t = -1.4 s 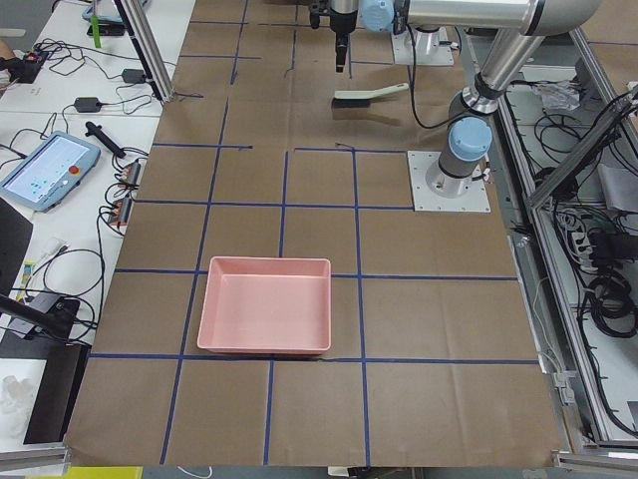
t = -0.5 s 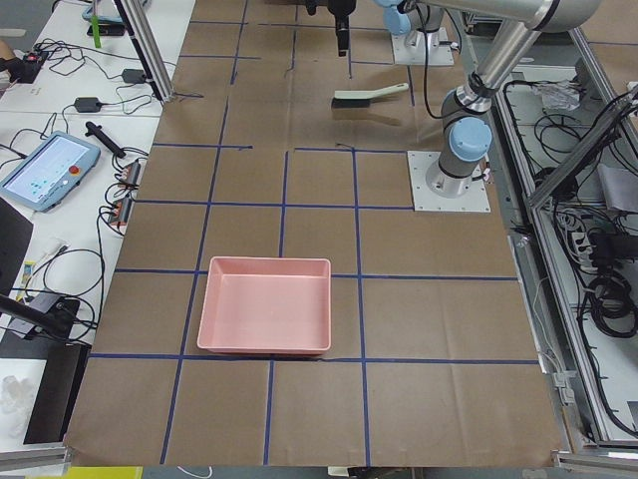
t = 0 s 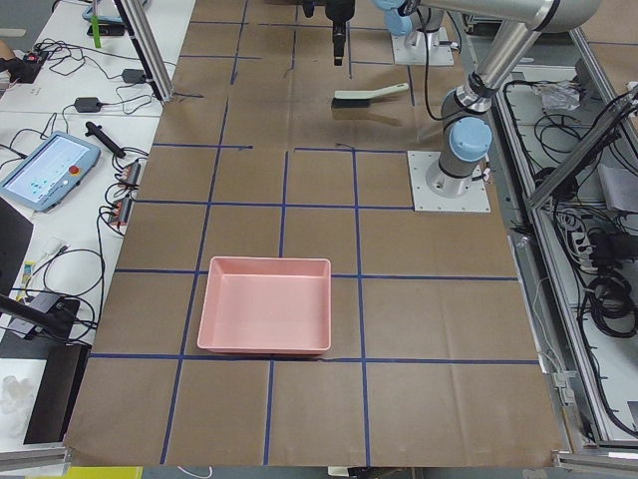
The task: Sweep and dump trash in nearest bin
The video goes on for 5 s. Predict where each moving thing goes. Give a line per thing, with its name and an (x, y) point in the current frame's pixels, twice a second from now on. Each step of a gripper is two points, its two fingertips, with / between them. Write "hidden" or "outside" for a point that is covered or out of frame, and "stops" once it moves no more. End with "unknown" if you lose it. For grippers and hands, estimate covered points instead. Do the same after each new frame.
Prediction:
robot's left gripper: (338, 65)/(339, 46) (334, 64)/(336, 45) (335, 66)/(336, 47) (337, 69)/(338, 50) (334, 86)/(335, 65) (329, 92)/(330, 72) (325, 87)/(326, 67) (321, 84)/(323, 64) (318, 84)/(320, 64) stops

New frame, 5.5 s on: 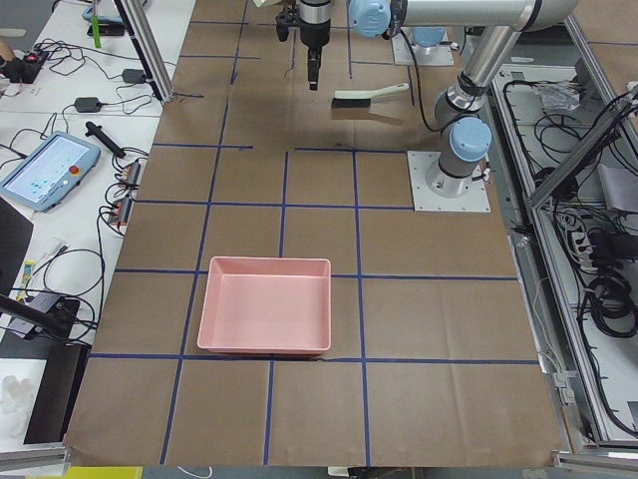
pale green dustpan: (267, 1) (263, 10) (260, 25) (261, 49) (263, 75) (260, 84) (255, 92) stops
robot's right gripper: outside outside (294, 23)/(292, 17) (289, 53)/(289, 48) (292, 75)/(293, 70) (287, 86)/(288, 81) (283, 89)/(284, 84) (282, 92)/(283, 87) (281, 94)/(283, 80) (278, 80)/(280, 65) (284, 46)/(285, 32)

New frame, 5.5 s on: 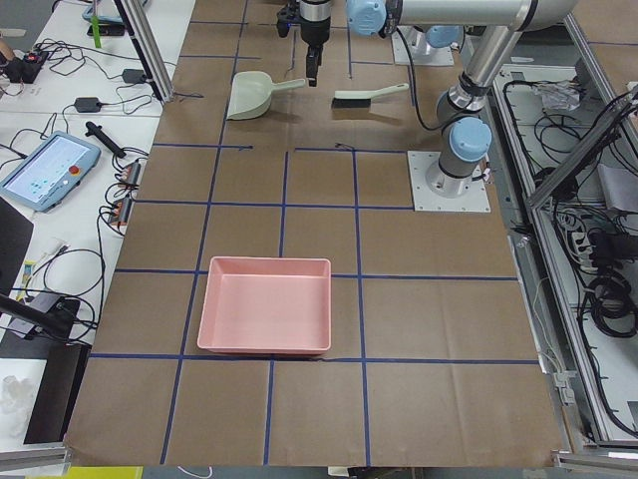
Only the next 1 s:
robot's right gripper: (294, 13)/outside outside outside

